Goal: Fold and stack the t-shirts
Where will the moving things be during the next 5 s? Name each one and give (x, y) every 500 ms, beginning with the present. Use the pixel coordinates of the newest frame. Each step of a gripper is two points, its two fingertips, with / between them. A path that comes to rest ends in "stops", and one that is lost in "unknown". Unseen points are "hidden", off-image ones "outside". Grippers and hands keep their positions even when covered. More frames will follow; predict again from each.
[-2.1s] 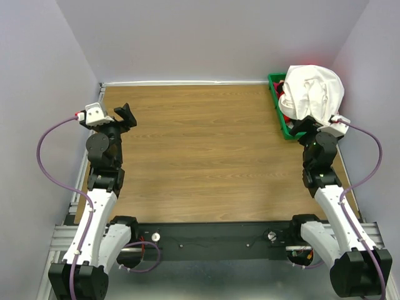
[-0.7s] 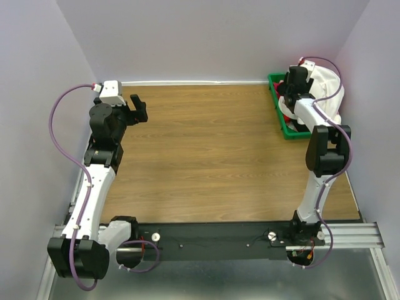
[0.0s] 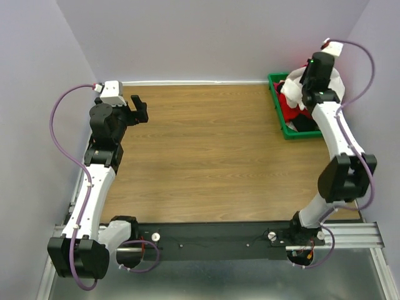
white t-shirt with red print: (311, 88) (283, 76) (212, 98) (195, 143) (195, 143) (195, 143) (195, 143) (196, 143) (199, 142) (203, 140) (198, 143)
robot's left gripper: (123, 104)/(145, 103) (124, 104)/(146, 104) (123, 104)/(145, 104) (150, 122)/(168, 122) (155, 143)/(171, 139) (157, 155)/(171, 150) (159, 158)/(171, 154) (169, 158)/(169, 158) (169, 123)/(169, 123) (170, 129)/(170, 129) (163, 156)/(174, 154)
robot's right gripper: (311, 74)/(311, 74) (296, 21)/(296, 21) (250, 49)/(263, 49) (242, 123)/(258, 126) (227, 148)/(240, 147) (217, 164)/(228, 162) (219, 160)/(227, 159) (225, 155)/(225, 155) (247, 125)/(247, 125) (278, 113)/(278, 113) (275, 121)/(275, 121)

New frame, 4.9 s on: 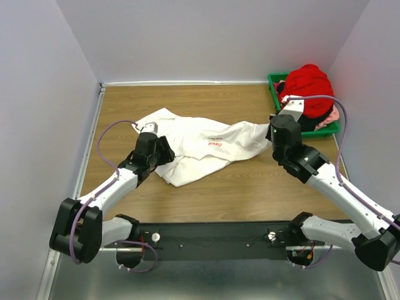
white t-shirt with red print: (197, 143) (203, 141) (209, 139) (196, 139) (183, 139) (188, 136) (191, 133) (192, 132) (192, 131) (190, 132) (188, 133)
robot's left gripper: (163, 155)/(174, 153) (170, 163)/(171, 163) (166, 111)/(166, 111) (112, 84)/(112, 84) (146, 54)/(146, 54) (160, 104)/(174, 103) (156, 158)/(167, 155) (155, 167)/(163, 164) (162, 166)/(162, 166) (133, 105)/(133, 105) (132, 133)/(132, 133)
robot's right gripper: (276, 121)/(276, 121) (273, 124)/(273, 124) (283, 108)/(283, 108) (334, 97)/(334, 97) (294, 109)/(294, 109) (280, 127)/(280, 127) (275, 127)/(275, 127) (273, 125)/(273, 125) (272, 125)/(272, 125) (275, 121)/(278, 122) (259, 140)/(272, 143)

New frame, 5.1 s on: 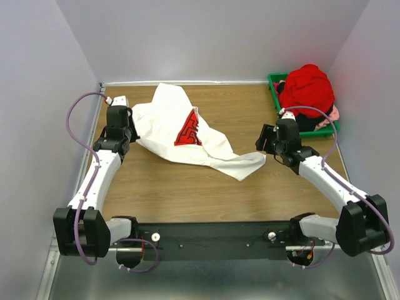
white t-shirt with red print: (188, 133) (188, 133) (187, 133) (187, 133) (185, 128) (179, 105) (197, 98) (208, 134) (217, 100) (209, 102) (175, 166)
robot's left gripper: (131, 132)/(131, 132) (128, 133)/(128, 133) (128, 133)/(128, 133) (126, 133)/(126, 133) (129, 129)/(129, 129) (112, 70)/(112, 70) (54, 29)/(54, 29) (121, 36)/(121, 36) (111, 34)/(111, 34) (59, 62)/(59, 62) (100, 43)/(100, 43)
robot's right gripper: (257, 143)/(270, 145) (264, 154)/(271, 156) (262, 154)/(269, 156) (260, 154)/(260, 154) (265, 136)/(265, 136) (292, 79)/(292, 79) (384, 33)/(384, 33) (314, 20)/(314, 20) outside outside outside

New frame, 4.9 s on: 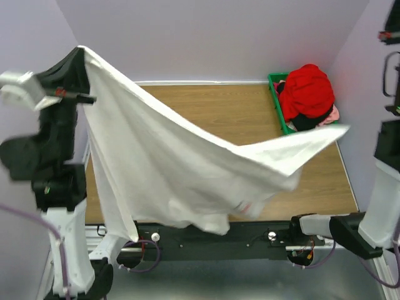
white t-shirt with red print: (181, 161) (149, 187) (149, 187) (149, 187) (149, 187) (149, 187) (153, 184) (193, 145) (234, 101) (234, 161) (208, 157)
robot's left gripper: (80, 45)/(80, 45) (142, 106)/(142, 106) (140, 104)/(140, 104) (138, 103)/(138, 103) (139, 104)/(139, 104) (139, 104)/(139, 104) (138, 102)/(138, 102) (127, 70)/(127, 70) (89, 78)/(89, 78) (78, 82)/(78, 82) (130, 83)/(133, 82)
robot's right gripper: outside (256, 73)/(256, 73) (204, 133)/(215, 132) (190, 155)/(201, 155) (186, 165)/(196, 164) (190, 168)/(192, 168) (199, 152)/(199, 152) (260, 71)/(260, 71) outside outside (254, 37)/(254, 37)

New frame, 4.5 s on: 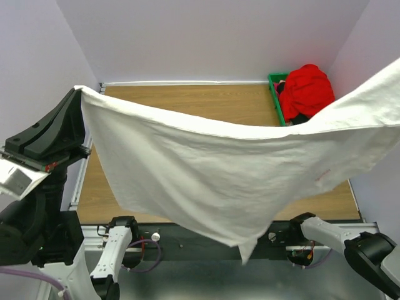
white t-shirt with red print: (234, 161) (208, 157) (182, 152) (172, 150) (171, 150) (182, 147) (195, 143) (201, 140) (203, 137) (205, 134) (205, 134)
robot's left gripper: (76, 84)/(76, 84) (130, 80)/(130, 80) (128, 92)/(143, 88) (132, 116)/(146, 112) (132, 117)/(146, 113) (133, 118)/(147, 114) (140, 128)/(153, 124) (145, 123)/(156, 119) (147, 114)/(158, 110) (137, 116)/(151, 112) (127, 158)/(137, 149)
robot's right gripper: outside (260, 28)/(260, 28) (235, 74)/(254, 74) (210, 119)/(225, 117) (209, 131)/(224, 131) (226, 118)/(241, 120) (237, 110)/(252, 113) (242, 105)/(257, 110) (246, 99)/(261, 105) (244, 100)/(259, 105) (250, 103)/(266, 107)

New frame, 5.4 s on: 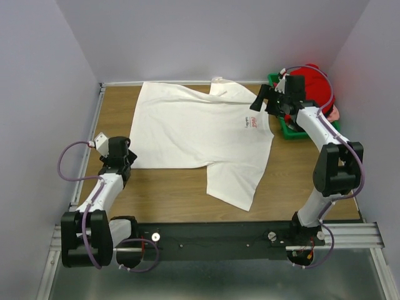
white t-shirt with red print: (205, 134) (205, 134) (205, 134) (204, 133) (203, 134) (203, 134) (203, 134) (203, 134) (202, 138) (198, 142) (194, 138)
robot's left gripper: (122, 161)/(129, 154) (123, 168)/(129, 162) (127, 163)/(127, 163) (123, 152)/(123, 152) (125, 151)/(125, 151) (127, 149)/(127, 149) (128, 148)/(128, 148) (128, 148)/(128, 148) (123, 148)/(123, 148) (117, 146)/(117, 146) (124, 147)/(124, 147)
robot's right gripper: (251, 108)/(267, 112) (252, 108)/(268, 112) (252, 109)/(268, 113) (241, 135)/(257, 137) (238, 181)/(252, 184) (241, 207)/(255, 210) (243, 207)/(255, 210) (245, 207)/(245, 207) (245, 214)/(245, 214) (241, 219)/(241, 219) (245, 178)/(245, 178)

